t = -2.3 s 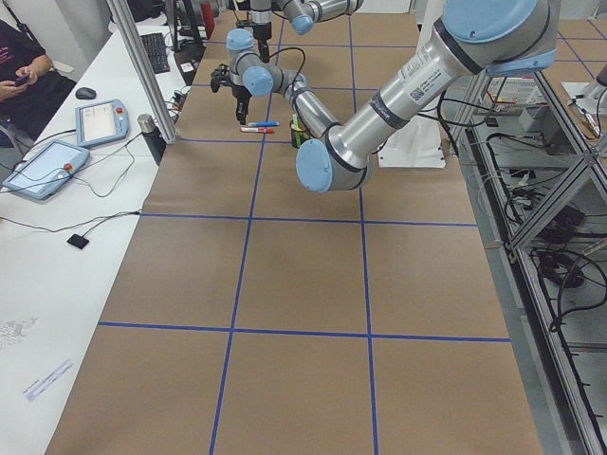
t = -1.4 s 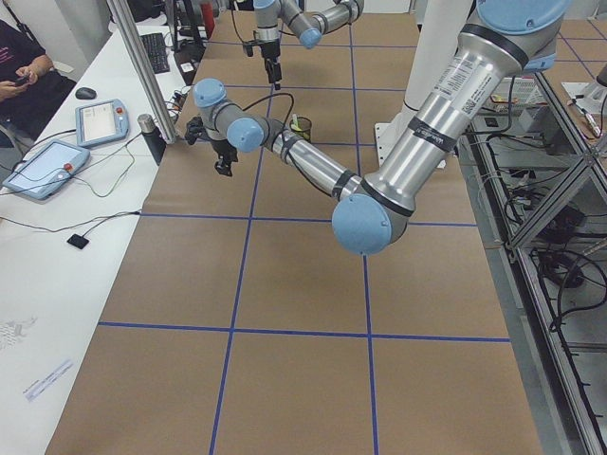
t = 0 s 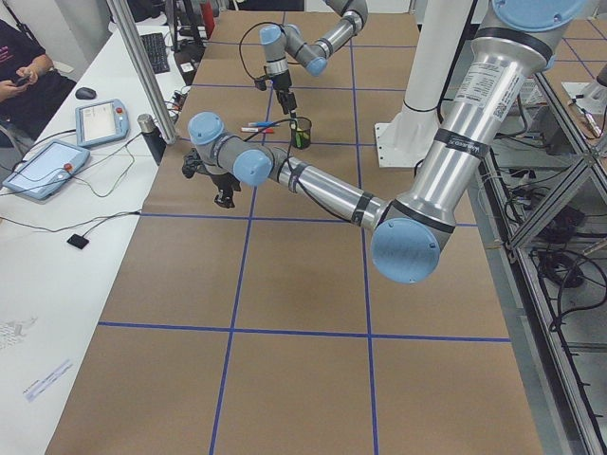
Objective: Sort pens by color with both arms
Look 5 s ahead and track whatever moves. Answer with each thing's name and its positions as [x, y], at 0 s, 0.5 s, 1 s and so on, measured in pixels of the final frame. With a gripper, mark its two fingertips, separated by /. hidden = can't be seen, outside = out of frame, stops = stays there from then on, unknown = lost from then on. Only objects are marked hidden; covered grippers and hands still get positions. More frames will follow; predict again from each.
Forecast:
green marker: [298, 133] [298, 133] [298, 133] [298, 133] [298, 133] [298, 133] [298, 133] [298, 132] [298, 130] [297, 124] [296, 118]

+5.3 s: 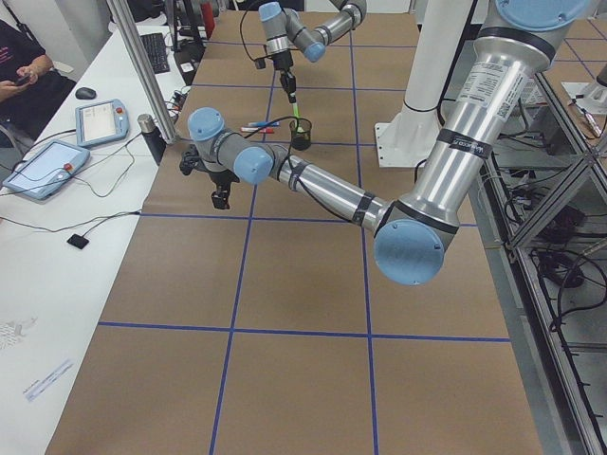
green marker: [296, 115] [284, 104] [272, 96] [262, 104] [252, 113] [247, 118] [243, 121] [246, 128] [253, 136] hidden hidden
robot's left gripper: [226, 208]/[236, 183] [227, 207]/[236, 183] [230, 207]/[240, 183] [241, 214]/[251, 189] [241, 225]/[253, 200] [241, 232]/[254, 206] [243, 234]/[255, 208] [243, 234]/[255, 208] [242, 235]/[255, 209] [240, 228]/[252, 202] [236, 194]/[243, 167]
robot's right gripper: [293, 104]/[292, 104] [285, 93]/[285, 93] [269, 81]/[269, 81] [254, 83]/[255, 83] [254, 98]/[256, 97] [247, 110]/[249, 109] [244, 115]/[246, 113] [244, 115]/[246, 113] [244, 117]/[247, 111] [247, 110]/[252, 100] [253, 88]/[256, 80]

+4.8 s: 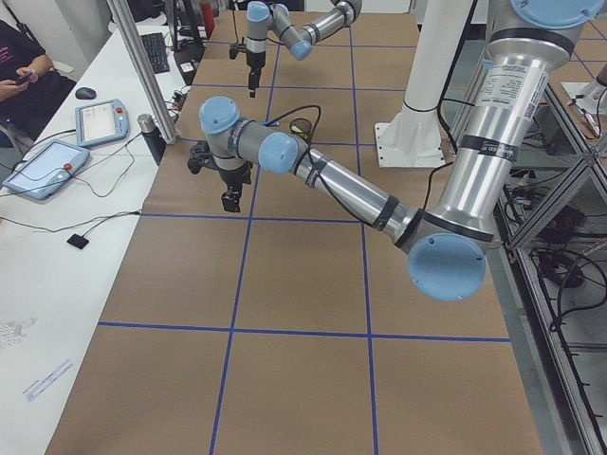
robot's left gripper: [237, 211]/[247, 185] [241, 171]/[242, 145] [261, 144]/[251, 121] [272, 130]/[260, 111] [279, 116]/[267, 100] [274, 112]/[262, 100] [284, 118]/[272, 107] [285, 125]/[274, 115] [289, 127]/[277, 117] [295, 129]/[284, 120] [300, 132]/[290, 124]
robot's right gripper: [252, 99]/[256, 90] [251, 75]/[253, 67] [252, 53]/[253, 44] [252, 48]/[254, 39] [252, 48]/[255, 39] [252, 48]/[254, 39] [252, 48]/[254, 39] stops

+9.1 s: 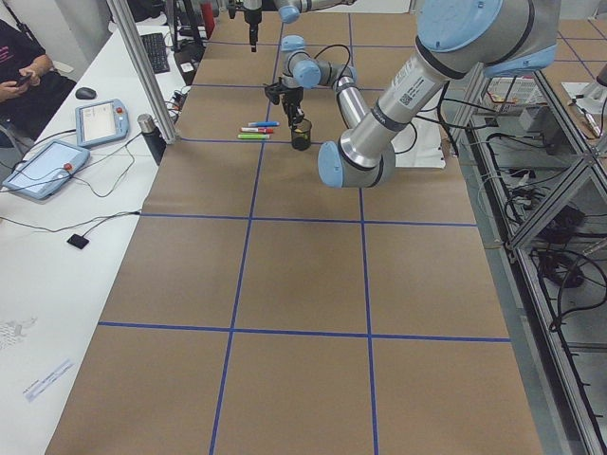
yellow marker: [301, 136] [302, 131] [304, 127] [305, 123] [288, 121] [271, 119] [253, 118] [237, 118] [232, 122] [234, 127] [237, 132]
robot's left gripper: [294, 131]/[291, 127] [294, 131]/[291, 128] [294, 129]/[292, 127] [297, 120]/[295, 117] [288, 110]/[286, 108] [267, 106]/[266, 103] [244, 114]/[242, 112] [229, 117]/[227, 114] [222, 119]/[219, 116] [229, 129]/[226, 126] [235, 130]/[232, 128]

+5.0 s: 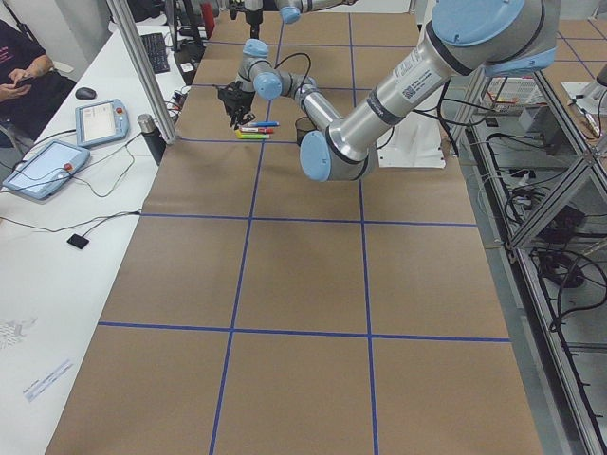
yellow marker: [237, 133] [237, 133] [238, 133] [238, 136] [240, 143] [241, 150] [241, 150] [241, 150] hidden hidden hidden
robot's left gripper: [235, 130]/[232, 128] [238, 130]/[235, 128] [235, 131]/[232, 128] [238, 129]/[235, 127] [240, 129]/[236, 127] [242, 128]/[236, 123] [258, 125]/[248, 112] [259, 136]/[256, 119] [245, 165]/[251, 146] [237, 214]/[249, 189] [246, 249]/[257, 220]
robot's right gripper: [255, 53]/[257, 44] [256, 53]/[258, 43] [257, 53]/[258, 43] [257, 53]/[258, 43] [257, 53]/[258, 44] [257, 53]/[258, 44] [256, 53]/[258, 44] [257, 53]/[259, 43] [257, 47]/[257, 38] [259, 32]/[259, 24] [267, 15]/[268, 9]

